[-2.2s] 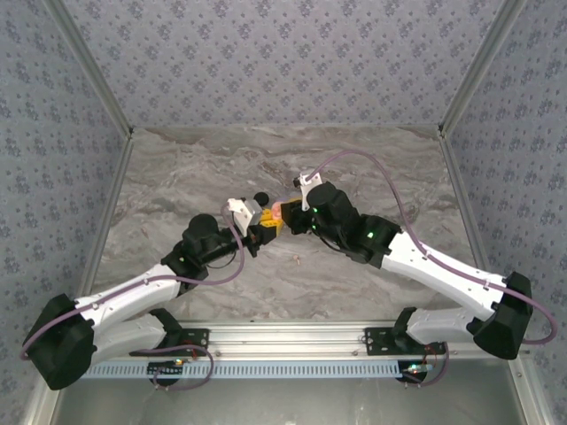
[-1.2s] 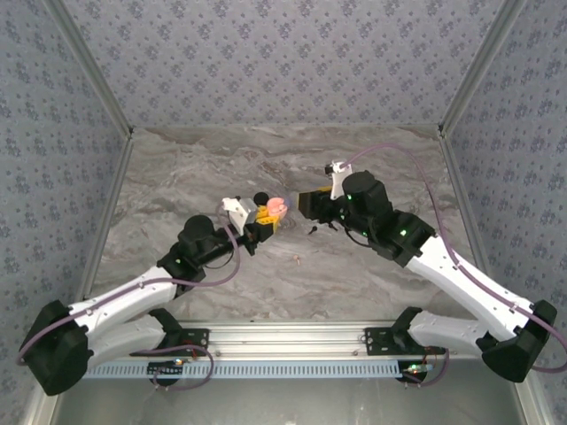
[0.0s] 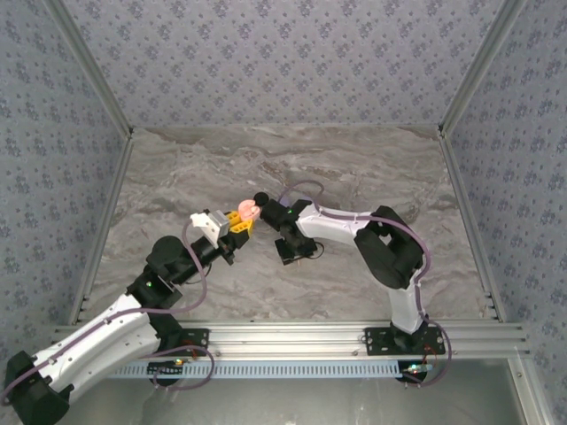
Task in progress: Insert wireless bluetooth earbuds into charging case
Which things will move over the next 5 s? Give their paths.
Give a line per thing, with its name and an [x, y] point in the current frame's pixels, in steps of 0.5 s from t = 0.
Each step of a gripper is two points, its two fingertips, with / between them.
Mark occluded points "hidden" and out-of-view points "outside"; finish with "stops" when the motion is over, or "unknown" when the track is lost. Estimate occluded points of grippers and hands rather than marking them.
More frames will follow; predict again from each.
pink charging case: [249, 210] [249, 210] [260, 210] [270, 211] [276, 211] stops
robot's left gripper: [247, 215]/[251, 219] [247, 215]/[251, 219] [256, 217]/[260, 221] [273, 218]/[276, 222] [277, 215]/[280, 219] stops
robot's right gripper: [288, 261]/[299, 257] [292, 259]/[298, 257] [293, 222]/[299, 220] [284, 203]/[289, 200] [271, 208]/[276, 205] [271, 208]/[276, 205] [271, 210]/[276, 206] [268, 208]/[279, 202] [277, 213]/[300, 202] [263, 221]/[278, 209] [267, 219]/[280, 204]

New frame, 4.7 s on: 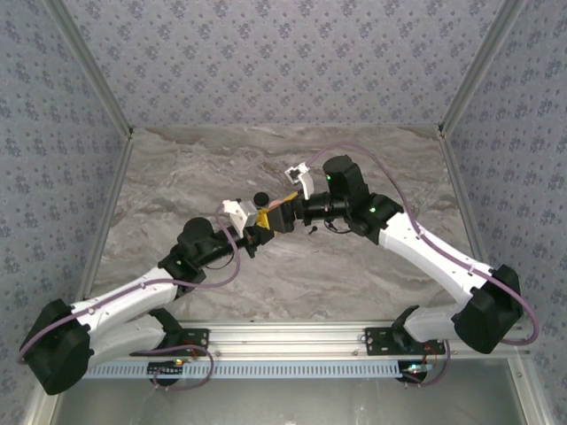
pink charging case: [276, 210] [278, 216] [277, 219] [271, 219] [280, 223] [281, 228] stops
robot's left gripper: [277, 215]/[280, 219] [278, 216]/[280, 220] [274, 220]/[277, 223] [272, 219]/[275, 220] [282, 224]/[285, 224] [280, 229]/[286, 228] [269, 226]/[282, 226] [218, 207]/[239, 201] [185, 219]/[209, 206] [183, 223]/[207, 210] [183, 224]/[207, 210]
robot's right gripper: [262, 219]/[276, 207] [268, 219]/[281, 204] [304, 201]/[329, 190] [336, 202]/[357, 204] [336, 206]/[357, 208] [336, 208]/[357, 210] [333, 202]/[358, 204] [296, 194]/[321, 181] [256, 199]/[278, 187] [251, 199]/[272, 188] [250, 203]/[267, 194]

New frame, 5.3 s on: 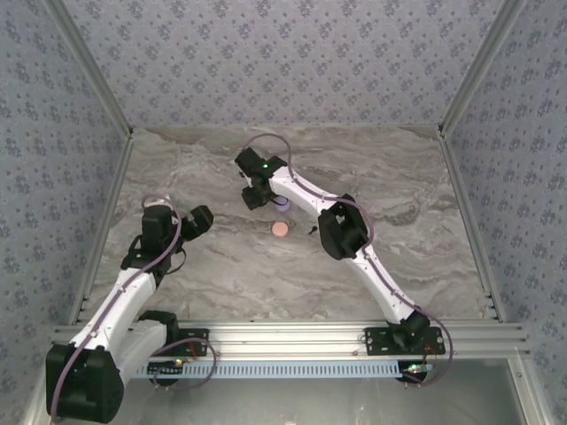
black charging case: [261, 198] hidden hidden hidden hidden hidden hidden hidden hidden [281, 224] [281, 225]
robot's left gripper: [183, 224]/[207, 210] [184, 224]/[208, 211] [202, 219]/[221, 211] [234, 206]/[246, 209] [262, 214]/[270, 222] [270, 213]/[275, 218] [273, 214]/[277, 218] [277, 215]/[278, 217] [276, 220]/[278, 224] [277, 223]/[279, 228] [277, 225]/[279, 230]
robot's right gripper: [251, 202]/[265, 195] [253, 202]/[264, 195] [258, 187]/[268, 177] [275, 219]/[280, 202] [274, 221]/[277, 204] [272, 225]/[275, 208] [271, 226]/[273, 208] [272, 227]/[275, 205] [292, 231]/[301, 197] [288, 232]/[294, 203] [281, 231]/[282, 209]

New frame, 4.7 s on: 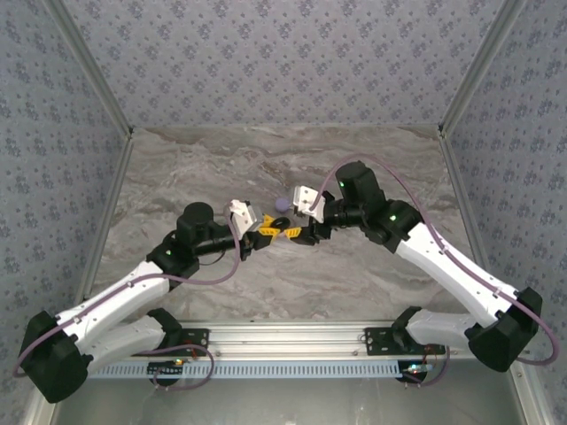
black charging case: [281, 224] [281, 225] [281, 226] [281, 225] [281, 225] [280, 225] [280, 222] [280, 220] [276, 221] [272, 222] [268, 223]
robot's right gripper: [285, 231]/[288, 205] [282, 234]/[282, 214] [283, 231]/[283, 222] [282, 231]/[282, 221] [282, 231]/[282, 220] [281, 231]/[282, 210] [282, 224]/[284, 203] [284, 217]/[287, 196] [311, 205]/[322, 190] [331, 219]/[344, 216] [304, 224]/[317, 222]

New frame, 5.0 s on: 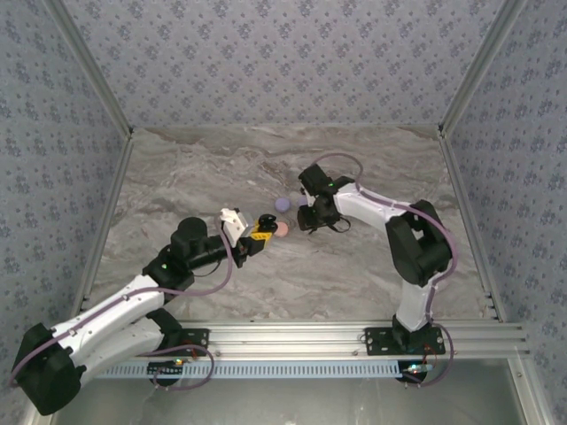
black charging case: [268, 223] [265, 221] [265, 221] [265, 221] [264, 221] [264, 221] [270, 223] [280, 226] [285, 224] stops
robot's left gripper: [268, 228]/[270, 233] [265, 226]/[268, 231] [265, 227]/[268, 231] [264, 227]/[267, 232] [264, 227]/[267, 231] [264, 227]/[267, 231] [267, 227]/[270, 232] [280, 232]/[282, 236] [288, 225]/[290, 230] stops
robot's right gripper: [304, 225]/[317, 222] [304, 225]/[316, 223] [307, 226]/[316, 225] [309, 227]/[318, 226] [310, 229]/[318, 227] [312, 228]/[318, 227] [314, 219]/[319, 217] [307, 205]/[313, 201] [287, 215]/[292, 210] [283, 215]/[288, 209] [282, 216]/[286, 210]

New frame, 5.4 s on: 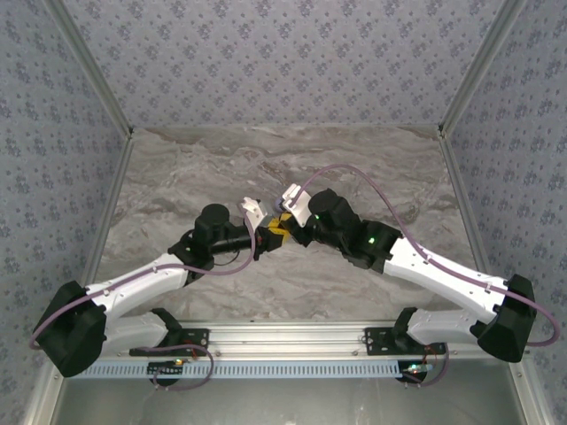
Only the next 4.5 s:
black charging case: [287, 222] [287, 222] [287, 222] [287, 222] [287, 222] [287, 222] [287, 222] [289, 221] [291, 220] [284, 202]
black earbud: hidden hidden hidden hidden hidden hidden hidden [294, 224] [296, 222] [289, 205]
robot's left gripper: [289, 227]/[291, 231] [289, 227]/[291, 231] [289, 227]/[291, 232] [288, 228]/[290, 232] [288, 228]/[290, 232] [288, 227]/[290, 231] [289, 228]/[291, 232] [290, 226]/[292, 230] [292, 225]/[294, 229] [286, 206]/[288, 210]
robot's right gripper: [282, 216]/[287, 211] [283, 217]/[287, 211] [284, 217]/[289, 211] [283, 217]/[288, 211] [281, 216]/[286, 210] [280, 218]/[285, 212] [279, 220]/[285, 212] [294, 203]/[308, 190] [297, 210]/[308, 201] [302, 206]/[313, 198]

